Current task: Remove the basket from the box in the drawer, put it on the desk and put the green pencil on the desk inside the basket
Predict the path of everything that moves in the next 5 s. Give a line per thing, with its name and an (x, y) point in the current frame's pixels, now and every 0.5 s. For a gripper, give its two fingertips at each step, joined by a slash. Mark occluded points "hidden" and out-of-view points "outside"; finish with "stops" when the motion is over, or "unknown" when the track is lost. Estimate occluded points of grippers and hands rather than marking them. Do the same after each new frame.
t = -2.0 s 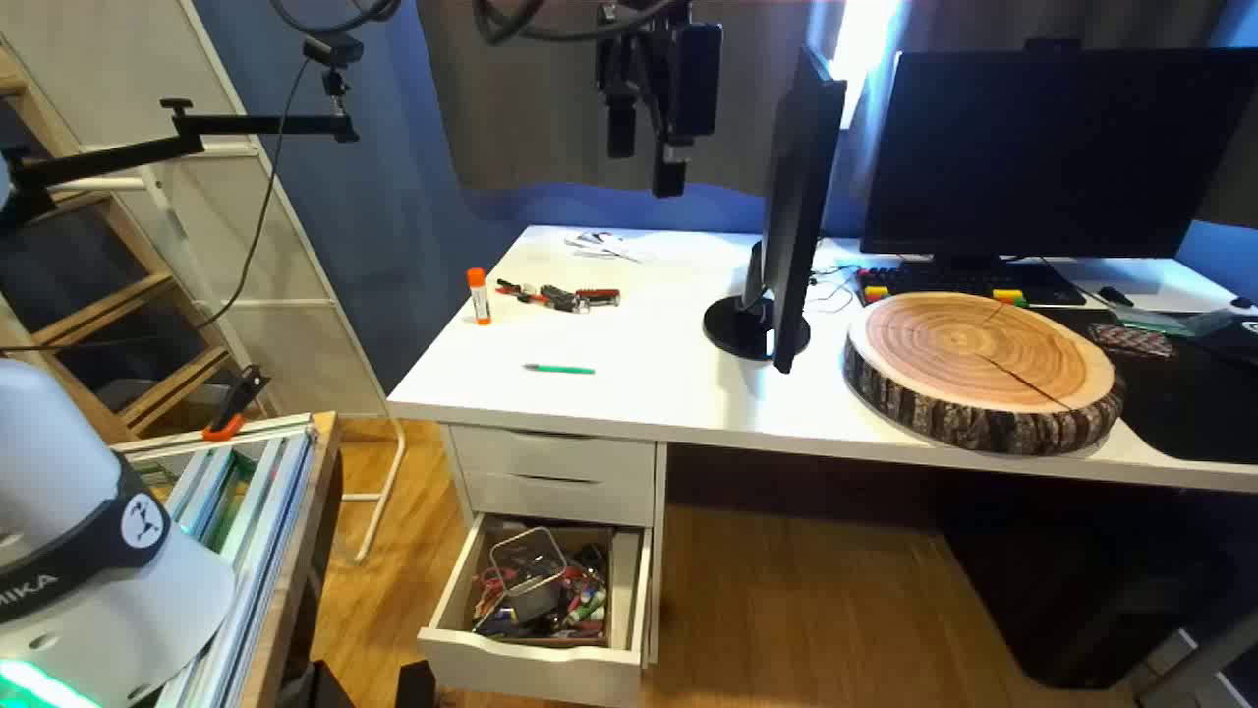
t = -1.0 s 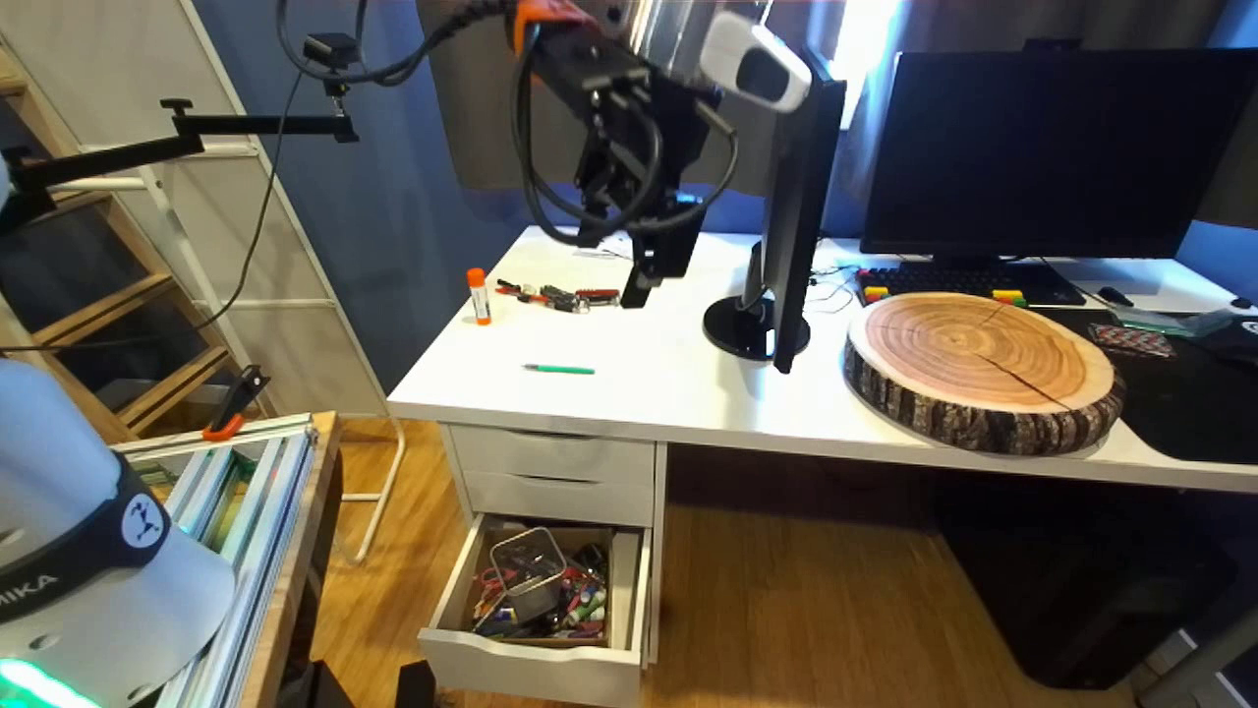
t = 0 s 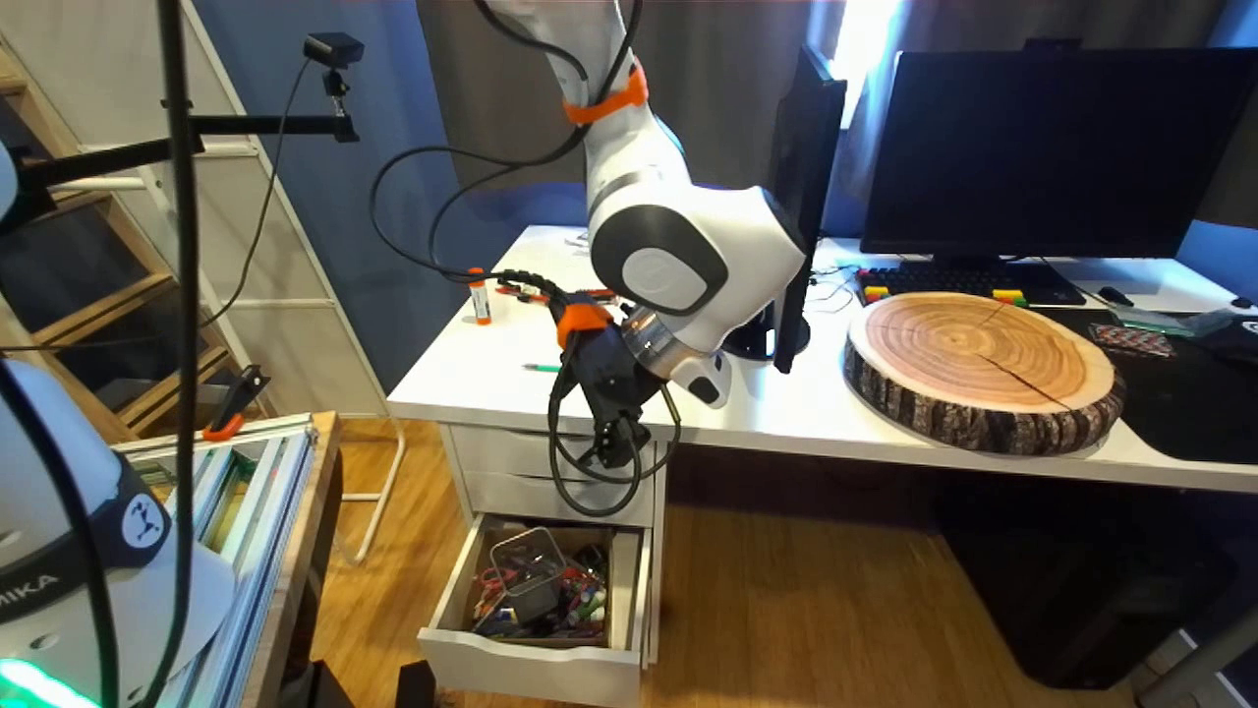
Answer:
gripper: (582, 464)/(557, 403) (580, 474)/(555, 413) (563, 521)/(532, 465) (563, 548)/(529, 498) (562, 580)/(527, 531) (563, 584)/(529, 535) (568, 584)/(533, 538) (564, 590)/(536, 555) (563, 588)/(553, 576) (568, 578)/(564, 574) (563, 552)/(559, 547)

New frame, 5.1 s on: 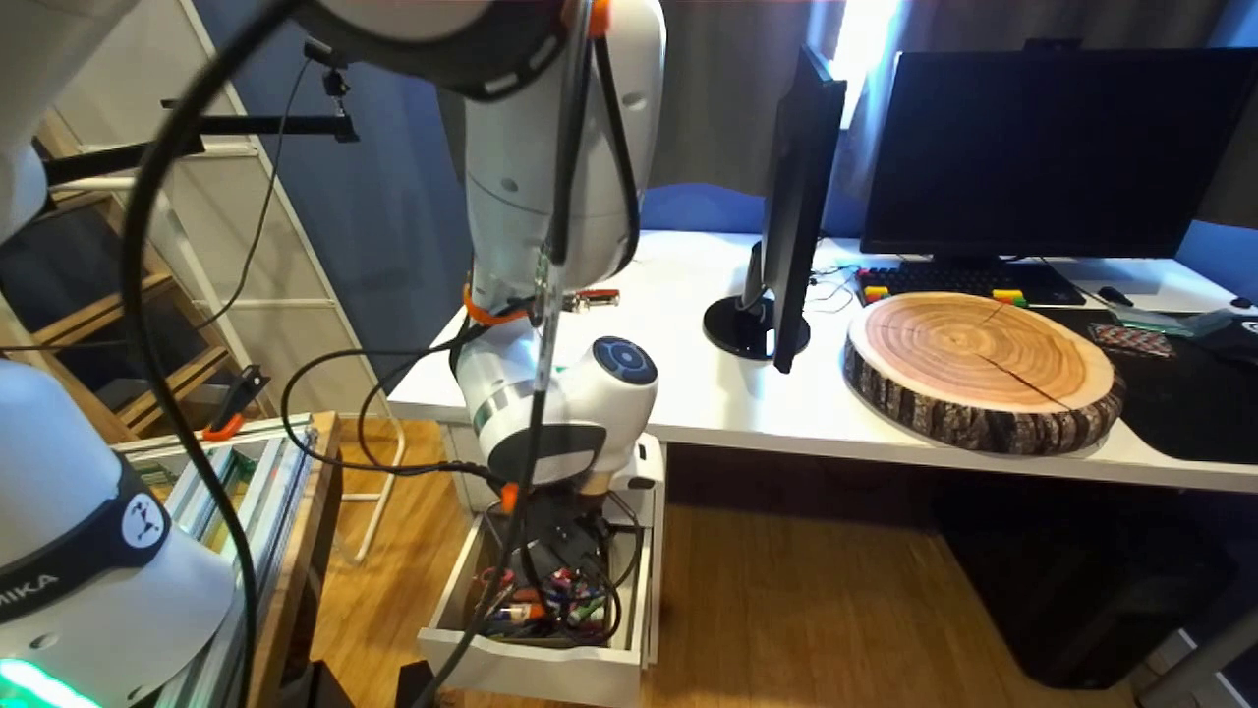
gray mesh basket: (529, 545) (527, 478) (536, 452) (546, 429) (584, 367) (595, 334) (593, 330) (599, 339) (615, 341) (627, 350) (633, 352)
gripper: (562, 538)/(558, 534) (565, 472)/(560, 468) (564, 426)/(560, 422) (572, 422)/(568, 418) (619, 352)/(614, 348) (620, 306)/(616, 302) (625, 319)/(622, 315) (627, 335)/(624, 330) (638, 342)/(636, 337) (655, 353)/(651, 344) (670, 325)/(649, 295)

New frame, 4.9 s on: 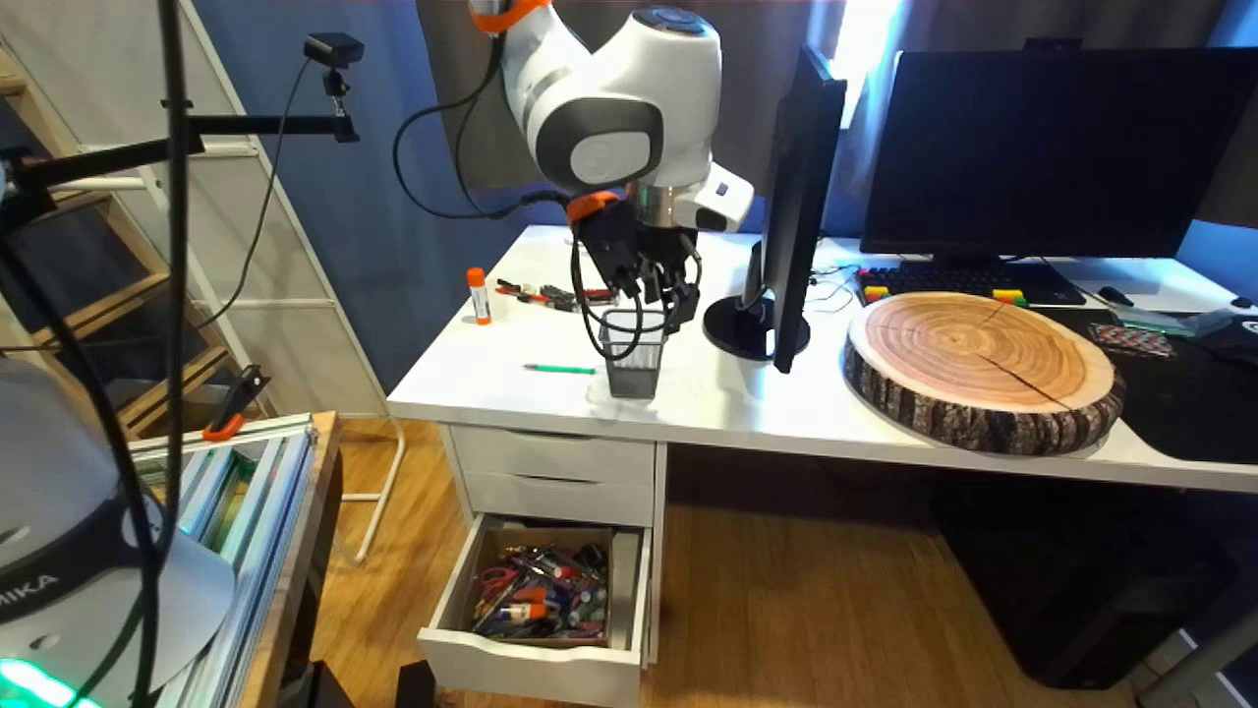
green pencil: (560, 368) (560, 368) (560, 368) (560, 368) (560, 368) (560, 368) (560, 368) (560, 368) (559, 364) (555, 354) (541, 313)
gripper: (671, 332)/(654, 305) (625, 283)/(591, 249) (616, 286)/(582, 251) (551, 318)/(527, 280) (556, 357)/(538, 319) (559, 359)/(542, 321) (572, 370)/(561, 332) (576, 377)/(569, 351) (583, 373)/(581, 366) (582, 356)/(580, 352) (562, 309)/(560, 305)

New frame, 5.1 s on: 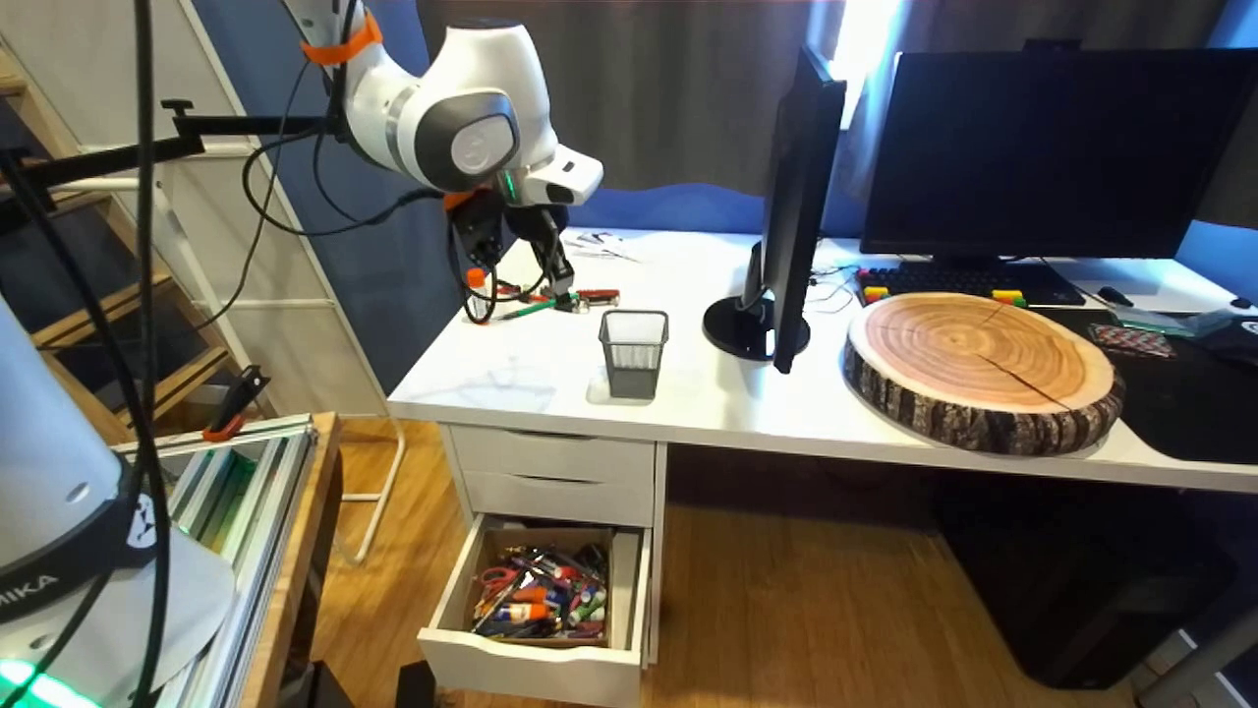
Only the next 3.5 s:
green pencil: (539, 307) (582, 272) (617, 277) (638, 287) (648, 314) (644, 348) stops
gripper: (564, 301)/(562, 297) (609, 258)/(606, 254) (638, 263)/(635, 259) (668, 268)/(664, 265) (673, 283)/(669, 280) (682, 289)/(659, 275) (677, 266)/(642, 246) (645, 251)/(614, 230)

